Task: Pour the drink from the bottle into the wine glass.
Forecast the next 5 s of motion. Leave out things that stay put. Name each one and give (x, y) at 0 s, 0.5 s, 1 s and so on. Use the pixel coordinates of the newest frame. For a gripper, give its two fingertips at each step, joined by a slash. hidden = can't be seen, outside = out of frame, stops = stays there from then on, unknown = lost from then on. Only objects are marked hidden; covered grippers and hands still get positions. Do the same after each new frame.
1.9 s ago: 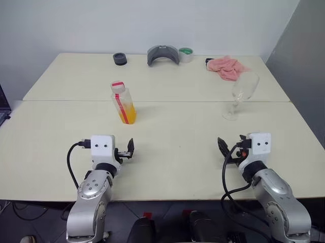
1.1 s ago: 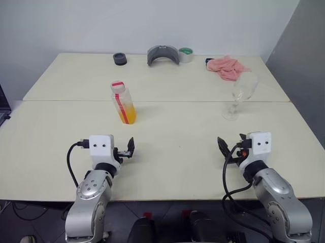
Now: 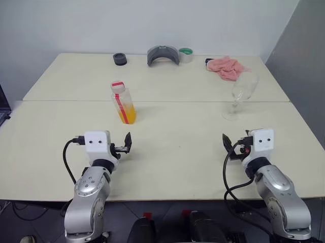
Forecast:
clear bottle of orange drink: (124, 104) (124, 104) (127, 103) (129, 102) (131, 102) (131, 102) (132, 103) (157, 103) (177, 110) (182, 115) (182, 115)
white bottle cap with red stripe: (118, 87) (118, 86) (122, 85) (124, 84) (126, 84) (126, 84) (129, 84) (156, 82) (177, 86) (183, 90) (184, 91)
clear wine glass: (241, 96) (242, 96) (245, 97) (248, 97) stops
left gripper: (100, 132)/(129, 132) (105, 113)/(131, 114) (110, 103)/(136, 104) (114, 92)/(140, 92) (117, 88)/(143, 90) (122, 87)/(146, 89) (125, 88)/(142, 89) (155, 88)/(170, 91) (185, 96)/(192, 104) (193, 100)/(199, 111) (196, 100)/(202, 111)
right gripper: (223, 134)/(246, 130) (193, 125)/(206, 108) (189, 124)/(201, 108) (187, 123)/(198, 106) (186, 121)/(198, 104) (184, 118)/(196, 101) (180, 117)/(194, 100) (174, 102)/(189, 88) (173, 95)/(185, 80) (170, 95)/(183, 78) (171, 91)/(180, 80)

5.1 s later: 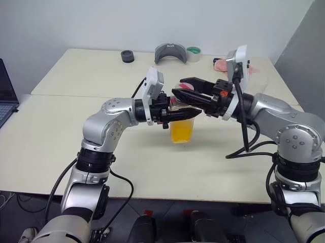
clear bottle of orange drink: (182, 115) (181, 115) (179, 117) (179, 124) (176, 115) (177, 115) (177, 115) (177, 115) (177, 115) (175, 117) (174, 119)
white bottle cap with red stripe: (184, 91) (182, 88) (178, 89) (178, 96) (176, 88) (178, 90) (178, 90) (178, 90) (178, 90) (176, 90) (173, 91)
left gripper: (196, 100)/(202, 111) (196, 99)/(202, 111) (196, 100)/(201, 113) (196, 106)/(201, 119) (192, 98)/(196, 110) (192, 100)/(197, 112) (192, 100)/(197, 112) (192, 100)/(197, 112) (192, 100)/(198, 112) (191, 101)/(196, 114) (191, 103)/(195, 116)
right gripper: (172, 90)/(180, 80) (170, 90)/(174, 78) (171, 99)/(169, 78) (177, 120)/(172, 87) (160, 86)/(177, 63) (162, 88)/(173, 75) (161, 92)/(175, 74) (159, 93)/(174, 73) (160, 87)/(169, 75) (168, 96)/(170, 78) (175, 105)/(171, 80)

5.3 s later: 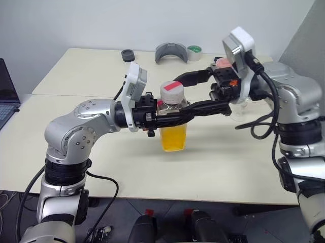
clear bottle of orange drink: (173, 119) (173, 118) (174, 116) (174, 115) (171, 114) (172, 117) (173, 113) stops
white bottle cap with red stripe: (172, 92) (172, 90) (174, 90) (173, 88) (169, 88) (170, 89) (172, 86) (174, 86) stops
left gripper: (190, 103)/(194, 116) (189, 102)/(194, 115) (190, 101)/(195, 114) (190, 100)/(194, 112) (187, 99)/(192, 111) (188, 101)/(193, 114) (189, 98)/(194, 110) stops
right gripper: (179, 110)/(172, 81) (168, 97)/(174, 75) (157, 87)/(171, 73) (159, 86)/(165, 75) (158, 88)/(156, 74) (175, 103)/(168, 77) (167, 89)/(178, 65) (159, 81)/(177, 60) (157, 83)/(175, 61) (161, 86)/(177, 64) (166, 87)/(182, 65)

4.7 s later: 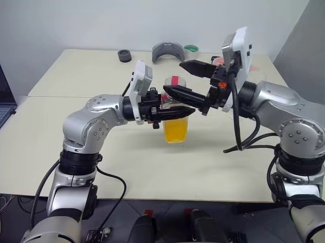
white bottle cap with red stripe: (175, 86) (175, 86) (174, 86) (174, 85) (174, 85) (174, 84) (174, 84) (174, 84) (174, 84) (180, 77) (206, 66)
right gripper: (163, 87)/(179, 64) (168, 88)/(184, 65) (173, 88)/(189, 66) (178, 88)/(194, 66) (184, 86)/(201, 67) (184, 86)/(200, 66) (177, 90)/(192, 69) (170, 93)/(184, 73) (165, 91)/(176, 73) (169, 74)/(176, 65) (194, 63)/(205, 54)

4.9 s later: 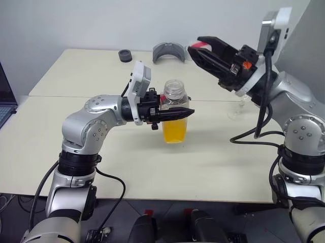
clear bottle of orange drink: (175, 112) (175, 113) (174, 113) (174, 112) (151, 100) (111, 94) (102, 101) (101, 103) (101, 103) (97, 104) (96, 105)
white bottle cap with red stripe: (200, 51) (233, 127) (237, 135) (241, 143) (241, 143) (243, 144) (244, 144) (244, 144) (243, 145) (239, 143) (239, 143)
left gripper: (190, 98)/(195, 110) (191, 99)/(196, 111) (190, 98)/(195, 111) (189, 98)/(194, 110) (157, 87)/(168, 93) (105, 80)/(121, 81) (92, 88)/(109, 87) (86, 100)/(111, 99) (85, 116)/(113, 115) (141, 121)/(160, 135) (163, 111)/(176, 130)
right gripper: (187, 48)/(198, 38) (222, 124)/(233, 120) (222, 126)/(237, 118) (222, 128)/(240, 116) (193, 119)/(203, 96) (177, 116)/(186, 93) (175, 115)/(183, 93) (176, 117)/(186, 96) (179, 123)/(190, 103) (220, 118)/(240, 111) (230, 107)/(252, 105)

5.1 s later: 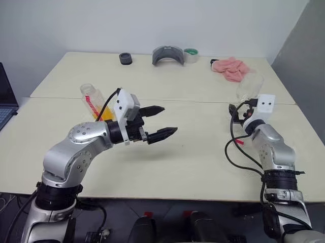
clear bottle of orange drink: (96, 105) (94, 106) (94, 106) (88, 108) (94, 106) (93, 107) (92, 107) (93, 106) (95, 105) stops
clear wine glass: (245, 97) (244, 97) (247, 94) (191, 92) (162, 112) (159, 112) (159, 113) (160, 113) (162, 112) stops
left gripper: (165, 109)/(178, 128) (166, 107)/(179, 127) (166, 108)/(179, 128) (129, 130)/(146, 143) (105, 147)/(129, 156) (105, 145)/(128, 156) (87, 135)/(111, 141) (77, 121)/(103, 125) (73, 118)/(99, 120) (75, 114)/(99, 117) (83, 110)/(105, 114)
right gripper: (230, 104)/(252, 103) (225, 104)/(247, 102) (235, 104)/(240, 102) (180, 103)/(185, 101) (156, 123)/(160, 120) (155, 130)/(164, 119) (180, 135)/(191, 119) (188, 141)/(194, 119) (185, 138)/(190, 115) (185, 138)/(191, 116) (183, 134)/(189, 111)

